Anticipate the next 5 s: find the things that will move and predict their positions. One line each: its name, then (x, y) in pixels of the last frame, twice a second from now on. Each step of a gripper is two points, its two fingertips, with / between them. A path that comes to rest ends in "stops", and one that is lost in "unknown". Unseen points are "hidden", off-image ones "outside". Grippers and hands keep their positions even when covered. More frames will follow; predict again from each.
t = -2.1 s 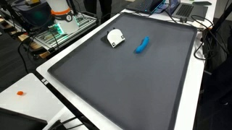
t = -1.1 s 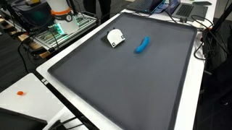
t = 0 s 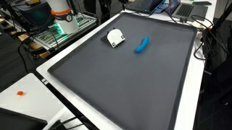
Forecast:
white dough scraper: (116, 38) (116, 38) (116, 38) (116, 38) (116, 38) (116, 38) (118, 36) (124, 32) (133, 27) (142, 22) (147, 23)
gripper: (110, 10)/(123, 10) (110, 20)/(122, 21) (110, 26)/(122, 28) (110, 31)/(120, 33) (113, 34)/(118, 35) (117, 35)/(118, 35) (117, 34)/(118, 34) (125, 24)/(126, 24) (137, 11)/(139, 11) (143, 15)/(144, 15) (145, 21)/(146, 21)

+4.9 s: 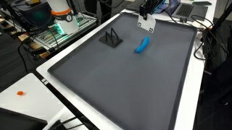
white dough scraper: (146, 23) (149, 27) (149, 28) (149, 29) (150, 31) (150, 32) (150, 34) (151, 35) (151, 37) (149, 37) (147, 37)
gripper: (145, 21)/(146, 20) (147, 25)/(147, 25) (147, 26)/(147, 25) (148, 27)/(148, 26) (149, 29)/(149, 28) (149, 30)/(149, 30) (149, 32)/(149, 32) (150, 33)/(150, 33) (150, 35)/(150, 34) (149, 36)/(150, 36) (147, 36)/(147, 36)

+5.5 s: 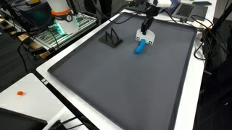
gripper: (144, 35)/(144, 35) (145, 33)/(146, 33) (148, 31)/(148, 30) (146, 33)/(147, 33) (145, 35)/(145, 35) (144, 37)/(145, 36) (143, 38)/(144, 38) (142, 39)/(143, 38) (140, 38)/(141, 38) (141, 37)/(141, 36) (143, 33)/(144, 33)

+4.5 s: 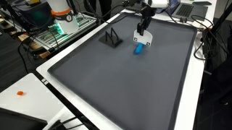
white dough scraper: (143, 38) (145, 37) (145, 37) (145, 39) (144, 41) (143, 42) (142, 43) (141, 43) (141, 40) (141, 37) (142, 36)
gripper: (141, 36)/(142, 36) (143, 33)/(144, 33) (143, 35)/(144, 35) (143, 38)/(143, 37) (142, 40)/(143, 39) (142, 41)/(142, 40) (141, 42)/(141, 41) (138, 42)/(138, 41) (136, 41)/(137, 40) (139, 36)/(139, 35) (140, 34)/(140, 34)

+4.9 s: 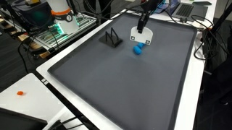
white dough scraper: (141, 35) (142, 38) (143, 41) (142, 43) (142, 44) (140, 46) (138, 47) (135, 47) (134, 41) (132, 30) (125, 25)
gripper: (139, 34)/(140, 34) (141, 36)/(141, 36) (142, 40)/(142, 40) (142, 42)/(142, 41) (141, 44)/(141, 43) (140, 45)/(139, 45) (137, 47)/(137, 46) (132, 47)/(132, 46) (132, 41)/(132, 41) (130, 28)/(131, 28) (122, 23)/(124, 22)

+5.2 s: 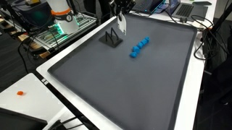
white dough scraper: (122, 24) (120, 27) (119, 30) (117, 34) (116, 36) (116, 37) (116, 38) (115, 38) stops
gripper: (120, 22)/(121, 21) (118, 23)/(119, 23) (119, 27)/(120, 28) (118, 30)/(119, 30) (117, 32)/(118, 33) (117, 35)/(118, 35) (117, 35)/(118, 36) (115, 34)/(120, 36) (110, 29)/(122, 32) (108, 16)/(124, 17) (112, 3)/(129, 1)

